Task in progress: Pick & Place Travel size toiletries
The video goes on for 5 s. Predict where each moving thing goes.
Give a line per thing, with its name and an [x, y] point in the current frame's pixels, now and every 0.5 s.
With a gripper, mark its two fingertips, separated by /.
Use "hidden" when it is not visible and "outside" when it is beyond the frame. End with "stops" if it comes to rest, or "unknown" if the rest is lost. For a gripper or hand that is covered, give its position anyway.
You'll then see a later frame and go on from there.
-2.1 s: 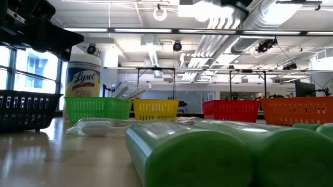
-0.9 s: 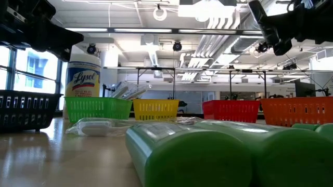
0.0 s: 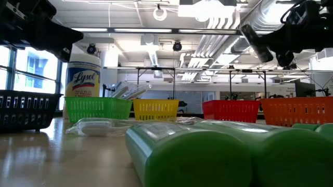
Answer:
small grey toiletry bottle: [257, 43] [245, 58] [237, 78] [228, 98] [228, 105] [230, 111] [233, 114] stops
robot's left gripper: [83, 37]/[83, 37] [83, 30]/[83, 30] [83, 30]/[83, 30] [83, 30]/[83, 30] [82, 29]/[82, 29] [82, 23]/[82, 23] [83, 24]/[83, 24] [82, 24]/[82, 24] [82, 36]/[82, 36] [81, 47]/[81, 47] [81, 51]/[81, 51]
robot's right gripper: [255, 41]/[255, 42] [242, 57]/[242, 57] [225, 90]/[225, 90] [220, 100]/[220, 100] [229, 105]/[230, 105] [231, 115]/[232, 115] [221, 113]/[227, 115] [217, 82]/[222, 89] [232, 12]/[231, 15] [254, 18]/[254, 18] [254, 22]/[254, 22]

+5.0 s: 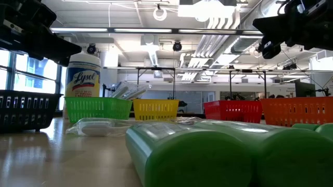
robot's left gripper: [81, 51]/[81, 51] [85, 53]/[85, 53] [85, 48]/[85, 48] [83, 47]/[83, 47] [81, 44]/[81, 44] [80, 45]/[80, 45] [81, 38]/[81, 38] [81, 43]/[81, 43] [85, 42]/[85, 42] [87, 38]/[87, 38] [88, 45]/[88, 45]
robot's right gripper: [254, 22]/[254, 22] [251, 30]/[250, 30] [246, 33]/[246, 33] [247, 45]/[247, 45] [245, 45]/[245, 45] [246, 47]/[246, 47] [245, 36]/[245, 37] stops

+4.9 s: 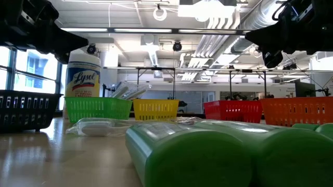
robot's left gripper: [88, 44]/[88, 44] [89, 45]/[89, 45] [89, 44]/[89, 44] [90, 36]/[90, 36] [97, 3]/[97, 3] [116, 26]/[116, 25] [124, 27]/[122, 23] [123, 26]/[121, 22] [123, 29]/[121, 24] [122, 44]/[120, 40] [122, 51]/[121, 47]

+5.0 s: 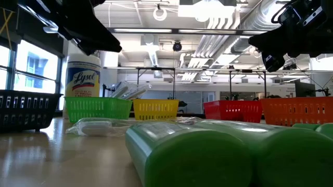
plastic-wrapped hairbrush: [181, 123] [181, 123] [181, 123] [181, 123] [181, 123] [181, 122] [179, 108] [158, 60] [137, 12] [114, 35] [132, 17]
robot's left gripper: [122, 51]/[121, 47] [131, 57]/[129, 53] [174, 86]/[177, 88] [191, 110]/[198, 114] [181, 120]/[188, 125] [186, 129]/[191, 133] [196, 120]/[196, 120] [176, 39]/[176, 39] [138, 3]/[138, 3] [108, 28]/[108, 28] [122, 6]/[122, 6]
robot's right gripper: [250, 41]/[250, 41] [250, 41]/[250, 41] [250, 39]/[250, 39] [250, 38]/[250, 38] [250, 40]/[250, 40] [250, 39]/[250, 39] [250, 37]/[250, 37] [252, 32]/[252, 32] [254, 29]/[254, 29] [254, 27]/[254, 27] [256, 17]/[256, 17]

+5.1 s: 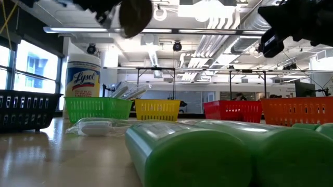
plastic-wrapped hairbrush: [135, 14] [204, 10] [259, 9] [290, 41] [304, 70] [294, 92] [292, 98] [291, 105] [289, 110] stops
robot's left gripper: outside outside outside [297, 24]/[297, 24] [298, 62]/[298, 62] [293, 76]/[293, 76] [290, 69]/[298, 55] [235, 6]/[234, 4] outside [98, 22]/[98, 22] [86, 31]/[86, 31]
robot's right gripper: [260, 10]/[260, 10] outside outside outside outside outside outside outside outside outside [274, 20]/[274, 20]

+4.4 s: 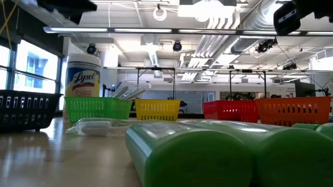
robot's left gripper: [98, 10]/[98, 10] [87, 28]/[87, 28] [87, 42]/[87, 42] [87, 35]/[87, 35] [92, 51]/[92, 51] [103, 66]/[103, 66] [92, 50]/[92, 50] [75, 32]/[75, 32] [72, 32]/[72, 32] [70, 24]/[70, 24] [69, 35]/[69, 35]
robot's right gripper: outside [276, 16]/[276, 16] [264, 33]/[264, 33] [263, 39]/[263, 39] [262, 50]/[262, 50] [262, 51]/[262, 51] [261, 40]/[261, 40] [262, 47]/[261, 47] [254, 39]/[254, 39] [251, 45]/[251, 45] [251, 40]/[251, 40]

